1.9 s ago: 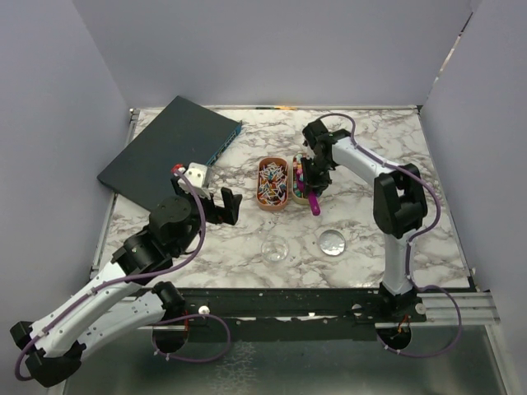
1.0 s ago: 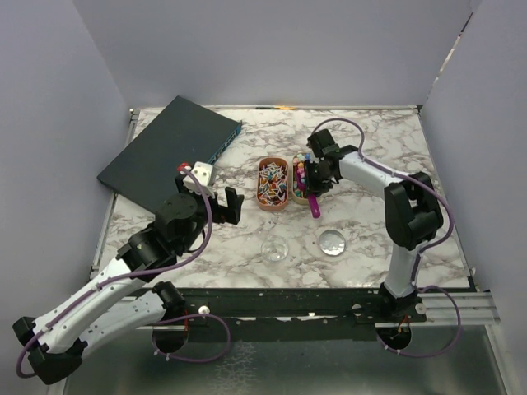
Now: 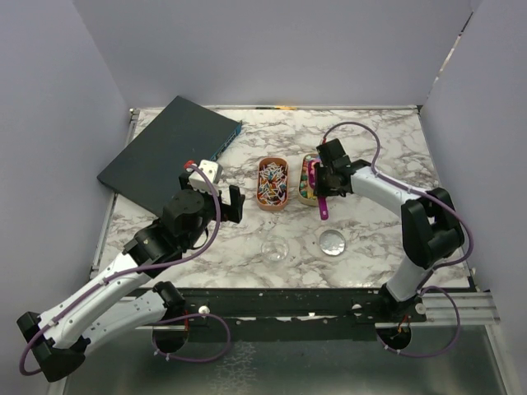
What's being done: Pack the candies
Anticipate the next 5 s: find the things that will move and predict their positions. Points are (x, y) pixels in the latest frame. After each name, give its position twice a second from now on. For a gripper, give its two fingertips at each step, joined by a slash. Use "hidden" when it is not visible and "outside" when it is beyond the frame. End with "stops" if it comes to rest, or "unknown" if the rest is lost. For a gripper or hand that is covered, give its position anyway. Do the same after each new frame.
magenta scoop: (317, 188) (311, 193) (305, 199) (302, 204) (303, 210) (304, 215) (306, 217) (308, 222) (310, 232) (311, 241) (309, 244)
robot's left gripper: (212, 186)/(243, 195) (213, 187)/(244, 195) (212, 186)/(243, 195) (227, 181)/(257, 191) (243, 188)/(270, 199) (242, 192)/(269, 202) (242, 192)/(269, 202) (241, 192)/(268, 201) (218, 183)/(249, 190) (204, 189)/(236, 195) (202, 188)/(234, 195)
robot's right gripper: (317, 194)/(322, 193) (319, 192)/(324, 192) (313, 199)/(318, 196) (301, 225)/(303, 220) (299, 226)/(301, 221) (304, 225)/(306, 219) (308, 225)/(309, 218) (306, 225)/(308, 218) (314, 238)/(316, 232) (316, 247)/(317, 241) (312, 249)/(312, 243)

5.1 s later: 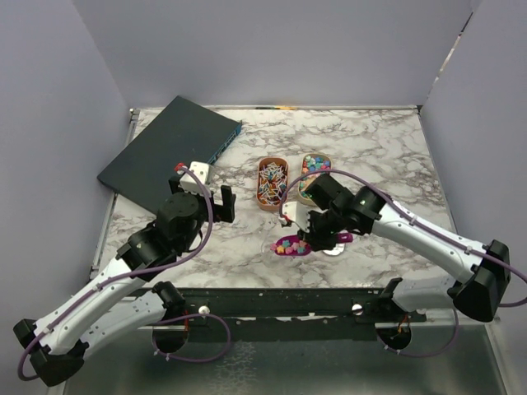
magenta scoop: (308, 244) (312, 238) (315, 232) (318, 210) (323, 192) (322, 190) (319, 187) stops
robot's right gripper: (313, 248)/(313, 242) (316, 242)/(316, 236) (319, 236)/(319, 229) (322, 210)/(325, 205) (327, 195)/(332, 192) (325, 196)/(330, 195) (320, 191)/(325, 190) (317, 188)/(322, 187) stops

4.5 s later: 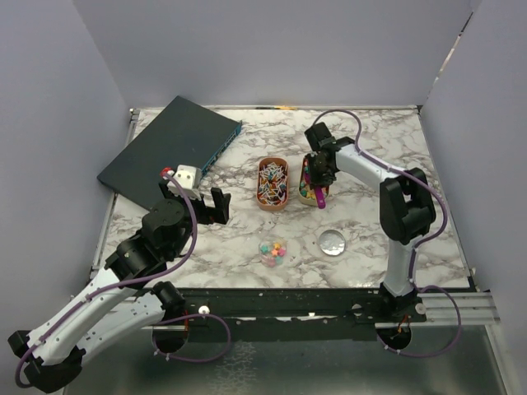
magenta scoop: (314, 186) (316, 187) (319, 187) (322, 187) (315, 190) (302, 203) (293, 222) (293, 222) (297, 222) (299, 223) (304, 232)
robot's left gripper: (197, 187)/(229, 194) (197, 187)/(230, 194) (197, 187)/(230, 193) (199, 188)/(231, 194) (201, 188)/(234, 195) (210, 190)/(241, 198) (229, 197)/(257, 208) (235, 201)/(262, 213) (237, 200)/(264, 212) (241, 199)/(267, 211) (224, 193)/(253, 202)
robot's right gripper: (314, 188)/(319, 187) (314, 189)/(319, 188) (319, 194)/(324, 193) (323, 191)/(328, 191) (320, 195)/(325, 193) (300, 217)/(303, 212) (299, 230)/(300, 224) (300, 229)/(301, 223) (303, 227)/(304, 221) (306, 228)/(307, 221) (311, 237)/(312, 231)

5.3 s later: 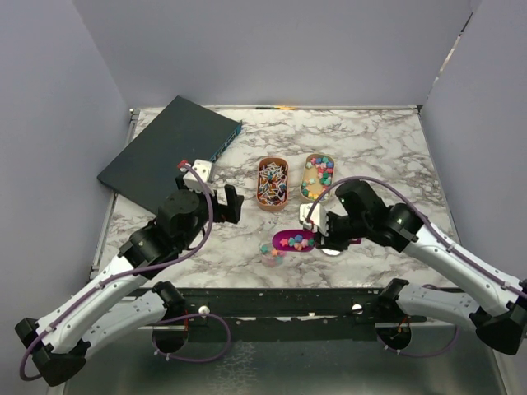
magenta scoop: (310, 241) (309, 241) (314, 234) (313, 227) (298, 204) (289, 195) (289, 197) (287, 198) (284, 197) (281, 196) (278, 194)
robot's left gripper: (211, 189)/(242, 196) (209, 188)/(240, 196) (208, 188)/(239, 196) (208, 188)/(239, 196) (207, 188)/(238, 196) (204, 187)/(235, 195) stops
robot's right gripper: (316, 244)/(316, 238) (313, 246)/(313, 240) (317, 237)/(317, 231) (319, 230)/(319, 224) (302, 209)/(304, 203) (286, 201)/(290, 198) (285, 204)/(290, 202) (283, 205)/(289, 204) (281, 204)/(287, 203) (281, 200)/(286, 199) (278, 197)/(283, 196)

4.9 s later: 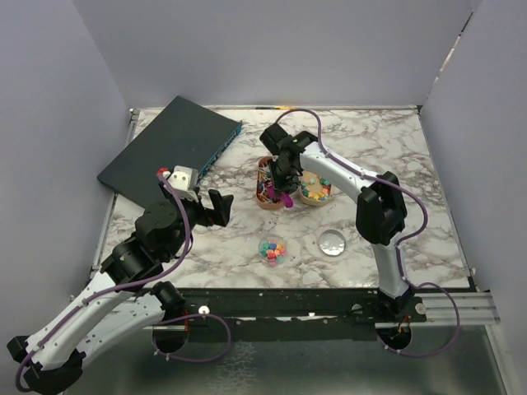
magenta scoop: (278, 194) (274, 192) (273, 192) (274, 191) (279, 191) (287, 191) (290, 207) (291, 222) (295, 221) (297, 223) (297, 225)
robot's left gripper: (201, 188)/(232, 195) (201, 188)/(232, 195) (201, 188)/(233, 195) (202, 188)/(234, 195) (203, 188)/(235, 195) (205, 188)/(236, 195) (214, 192)/(245, 199) (230, 196)/(258, 207) (235, 199)/(262, 210) stops
robot's right gripper: (278, 197)/(283, 196) (275, 197)/(280, 197) (274, 197)/(279, 197) (274, 196)/(279, 196) (280, 196)/(285, 196) (289, 198)/(294, 197) (294, 218)/(297, 213) (297, 230)/(297, 224) (301, 227)/(302, 221) (304, 229)/(305, 222) (306, 231)/(306, 225)

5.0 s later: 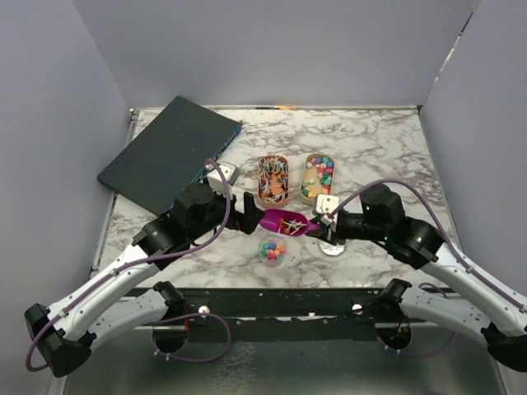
magenta scoop: (297, 225) (307, 249) (307, 244) (310, 239) (312, 234) (306, 210) (288, 200) (287, 197) (286, 195) (283, 193) (279, 191)
robot's left gripper: (236, 199)/(263, 211) (219, 191)/(249, 200) (217, 191)/(247, 200) (217, 191)/(247, 201) (215, 190)/(245, 200) (214, 190)/(244, 200) (212, 189)/(242, 199) stops
robot's right gripper: (305, 231)/(306, 225) (315, 252)/(314, 246) (313, 247)/(313, 241) (315, 243)/(315, 237) (317, 236)/(317, 229) (310, 212)/(311, 206) (289, 203)/(293, 198) (289, 200)/(293, 196) (286, 199)/(290, 196) (283, 198)/(288, 195) (276, 194)/(281, 192)

